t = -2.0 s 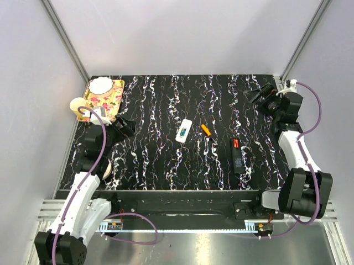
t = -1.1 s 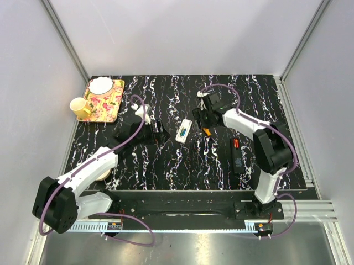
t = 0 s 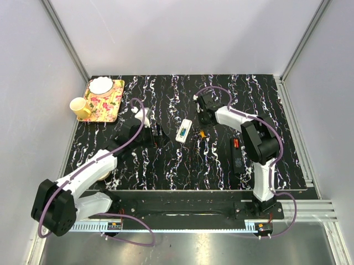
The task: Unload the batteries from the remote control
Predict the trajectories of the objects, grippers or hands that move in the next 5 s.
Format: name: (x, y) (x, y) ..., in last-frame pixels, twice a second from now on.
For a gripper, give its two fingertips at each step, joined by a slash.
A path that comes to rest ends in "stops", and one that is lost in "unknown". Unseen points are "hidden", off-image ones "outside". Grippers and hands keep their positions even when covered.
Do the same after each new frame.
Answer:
orange-handled screwdriver: (203, 134) (199, 118) (199, 117) (198, 116) (185, 119) (186, 128) (188, 128) (191, 127) stops
left gripper: (165, 146)/(170, 139) (173, 144)/(182, 136) (196, 140)/(201, 134) (204, 127)/(200, 122) (192, 132)/(190, 129) (193, 142)/(189, 136) (193, 144)/(188, 131) (192, 142)/(188, 128) (192, 134)/(190, 130) stops
right gripper: (200, 128)/(204, 129) (196, 112)/(198, 115) (197, 111)/(199, 114) (198, 112)/(201, 116) (190, 118)/(200, 129) (187, 117)/(188, 127) (186, 119)/(187, 125) (186, 120)/(187, 123) (188, 122)/(188, 125) (189, 125)/(188, 129) (188, 121)/(188, 125)

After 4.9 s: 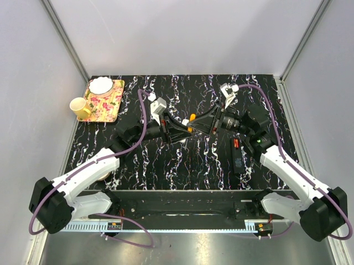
orange-handled screwdriver: (190, 126) (190, 125) (197, 126) (209, 126) (217, 125) (217, 126) (215, 128) (209, 133) (208, 134) (202, 135) (193, 140)
white remote control: (184, 131) (184, 131) (184, 131) (184, 131) (184, 131) (186, 134) (189, 149) (188, 162) stops
green battery: hidden hidden (182, 132) hidden hidden hidden hidden hidden hidden (184, 164) (185, 163)
left gripper: (192, 135)/(189, 130) (191, 134)/(189, 130) (189, 135)/(181, 123) (184, 138)/(186, 133) (180, 141)/(188, 140) (179, 145)/(186, 144) (178, 161)/(186, 159) (177, 174)/(185, 172) (179, 177)/(186, 172) (174, 178)/(181, 172) (179, 180)/(186, 172)
right gripper: (188, 122)/(188, 125) (187, 118)/(188, 121) (195, 118)/(197, 121) (208, 118)/(209, 121) (216, 118)/(218, 121) (216, 119)/(218, 122) (214, 122)/(215, 124) (208, 125)/(210, 128) (207, 127)/(209, 129) (201, 127)/(203, 130) (192, 133)/(193, 135)

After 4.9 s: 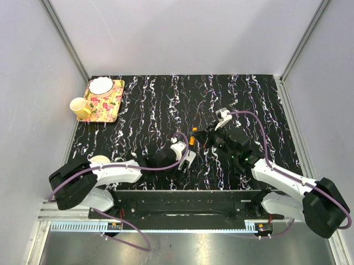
orange-handled screwdriver: (192, 140) (194, 140) (194, 140) (194, 142) (193, 144) (194, 147) (190, 150) (189, 152) (188, 151) (189, 150) (190, 149)
left gripper: (180, 181)/(186, 172) (177, 179)/(184, 173) (175, 178)/(182, 173) (173, 178)/(180, 172) (170, 178)/(178, 172) (169, 177)/(178, 171) (173, 176)/(182, 171) (174, 174)/(183, 169) stops
right gripper: (191, 132)/(193, 135) (193, 133)/(194, 136) (193, 133)/(195, 136) (193, 136)/(194, 139) (192, 140)/(194, 142) (192, 142)/(194, 145) (188, 146)/(190, 148) (187, 147)/(189, 150) (187, 147)/(188, 150) (188, 146)/(190, 149) (189, 144)/(191, 147)

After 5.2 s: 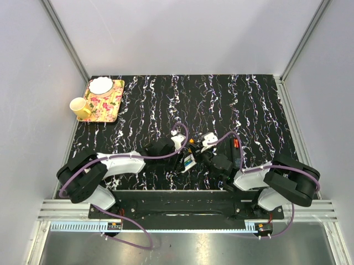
orange-handled screwdriver: (190, 149) (193, 147) (197, 145) (198, 144) (199, 143) (198, 143) (197, 145) (199, 143) stops
white remote control: (188, 163) (192, 162) (194, 161) (195, 161) (195, 160) (196, 159) (197, 158) stops
green battery: (188, 161) (189, 161) (190, 161) (191, 161) (191, 161) (192, 160) (193, 159) stops
left gripper: (176, 173)/(184, 168) (178, 172)/(186, 168) (180, 172)/(187, 167) (180, 172)/(187, 167) (180, 171)/(187, 167) (181, 170)/(189, 166) (181, 171)/(189, 166) (180, 175)/(188, 169) (182, 175)/(190, 168) stops
right gripper: (189, 144)/(190, 146) (193, 142)/(194, 145) (196, 139)/(198, 141) (198, 137)/(199, 139) (199, 135)/(201, 138) (198, 135)/(200, 138) (196, 138)/(198, 141) (199, 136)/(201, 139) stops

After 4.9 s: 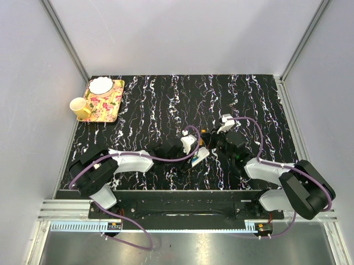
orange-handled screwdriver: (201, 141) (200, 141) (200, 140) (199, 140) hidden hidden hidden (204, 144) (211, 137) (214, 134) (213, 133)
green battery: (195, 158) (195, 158) (195, 157) (195, 157) hidden (178, 171) stops
left gripper: (183, 173)/(191, 166) (183, 173)/(191, 166) (183, 172)/(192, 166) (183, 172)/(192, 165) (184, 168)/(192, 163) (184, 167)/(192, 163) (183, 164)/(192, 159) (182, 159)/(191, 153) (185, 165)/(192, 160) (183, 168)/(191, 164) (180, 160)/(187, 154)
right gripper: (200, 134)/(202, 137) (200, 134)/(202, 137) (200, 133)/(202, 136) (201, 132)/(202, 135) (198, 140)/(199, 143) (197, 141)/(199, 144) (200, 139)/(202, 142) (204, 137)/(206, 140) (211, 130)/(213, 133) (214, 127)/(216, 130) (213, 126)/(215, 129)

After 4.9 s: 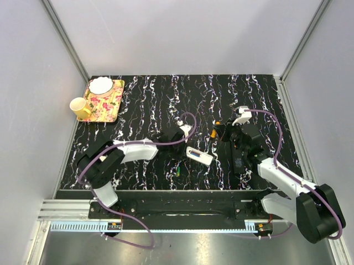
orange-handled screwdriver: (214, 133) (210, 133) (209, 134) (203, 136) (202, 136) (202, 138) (202, 140) (202, 139) (203, 139) (202, 135) (204, 137)
left gripper: (180, 160)/(186, 155) (183, 156)/(190, 151) (189, 162)/(196, 158) (185, 163)/(191, 157) (182, 161)/(188, 155) (183, 160)/(190, 155) (184, 160)/(190, 155) stops
right gripper: (214, 126)/(216, 129) (210, 126)/(211, 129) (209, 127)/(211, 130) (203, 130)/(205, 132) (202, 130)/(204, 133) (202, 132)/(204, 135) (202, 134)/(204, 136) (202, 133)/(204, 135) stops

